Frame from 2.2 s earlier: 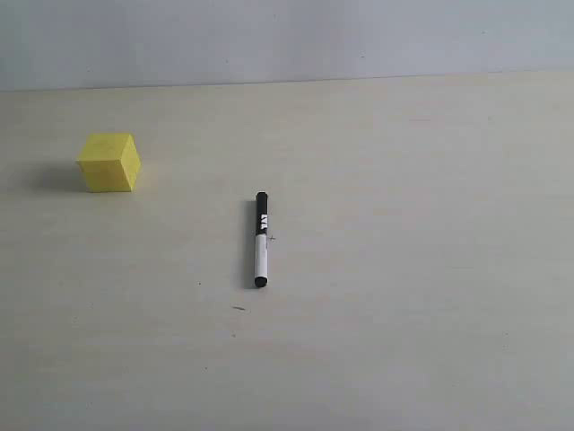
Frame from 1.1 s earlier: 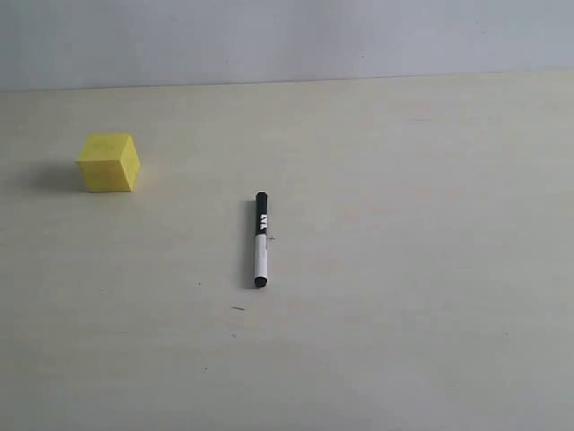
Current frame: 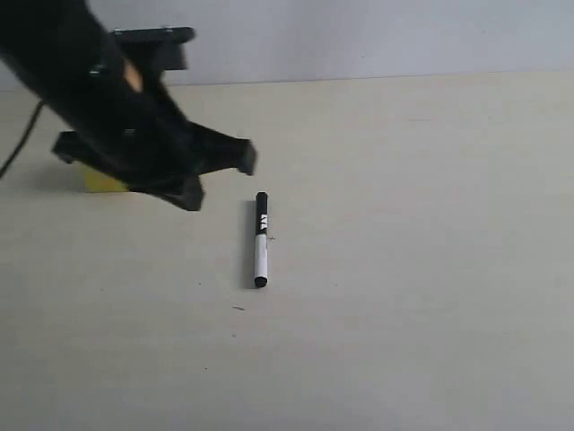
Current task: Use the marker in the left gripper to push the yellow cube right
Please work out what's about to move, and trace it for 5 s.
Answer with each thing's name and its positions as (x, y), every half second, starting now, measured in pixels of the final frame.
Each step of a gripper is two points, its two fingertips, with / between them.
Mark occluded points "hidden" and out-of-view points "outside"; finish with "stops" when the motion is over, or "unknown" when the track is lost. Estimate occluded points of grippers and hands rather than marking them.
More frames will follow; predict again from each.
black and white marker: (261, 240) (261, 240) (261, 236) (263, 216) (265, 197) (265, 185) hidden hidden (7, 153) (20, 161) (59, 156)
yellow cube: (109, 163) (109, 163) (109, 163) (109, 163) (109, 163) (109, 163) (109, 163) (109, 163) (109, 163) (115, 163) (137, 164)
robot's left gripper: (194, 210)/(195, 210) (269, 233)/(278, 235) (246, 236)/(279, 243) (249, 243)/(282, 248) (254, 255)/(270, 257) (217, 162)/(236, 167) outside outside outside (0, 161)/outside (59, 152)/(57, 165)

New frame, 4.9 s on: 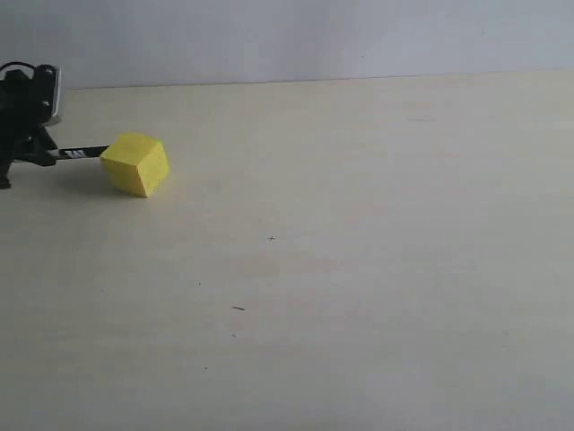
black and white marker: (59, 154) (59, 160) (86, 184) (112, 184) (139, 181) (165, 180) (182, 173) (190, 168) (186, 178) (177, 180) (208, 176)
yellow cube: (135, 163) (144, 165) (190, 174) (209, 174) (226, 174) (247, 173) (260, 173) (267, 171) (271, 172) (283, 173) (305, 173)
robot's left gripper: (54, 153)/(52, 166) (58, 158)/(56, 170) (80, 184)/(77, 196) (114, 184)/(112, 196) (136, 172)/(136, 185) (144, 175)/(144, 188) (148, 177)/(148, 190) (173, 166)/(174, 179) (190, 180)/(190, 193) (162, 178)/(163, 191) (209, 174)/(209, 187)

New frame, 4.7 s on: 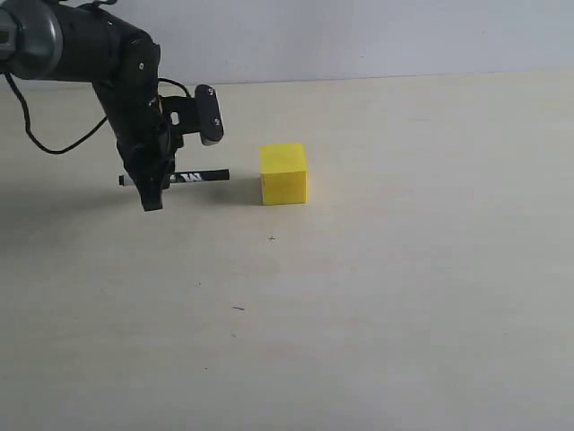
black and white marker: (174, 178) (231, 174) (238, 166) (246, 157) (283, 162) (315, 176) (329, 182) (331, 183) (323, 182) (273, 167) (253, 187)
yellow cube: (283, 173) (320, 173) (331, 172) (343, 171) (371, 175) (394, 173) (407, 171) (414, 171) (419, 170) stops
robot's left gripper: (161, 177)/(162, 190) (218, 172)/(217, 186) (245, 168)/(245, 182) (238, 157)/(239, 171) (270, 163)/(271, 176) (276, 174)/(277, 188) (311, 185)/(312, 199) (323, 177)/(325, 190) (329, 176)/(331, 190) (259, 156)/(271, 166) (236, 215)/(253, 218)

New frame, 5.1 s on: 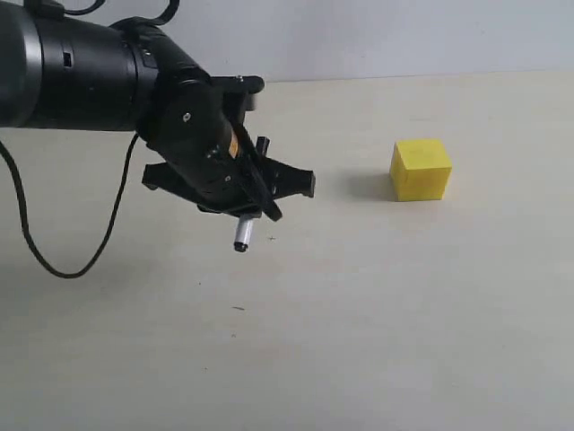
black and white marker: (252, 194) (254, 221) (259, 227) (264, 234) (266, 238) stops
robot's left gripper: (242, 212)/(260, 213) (248, 238)/(265, 237) (265, 248)/(281, 246) (262, 252)/(279, 250) (254, 254)/(285, 250) (260, 212)/(287, 213) (280, 110)/(280, 110) outside outside outside outside

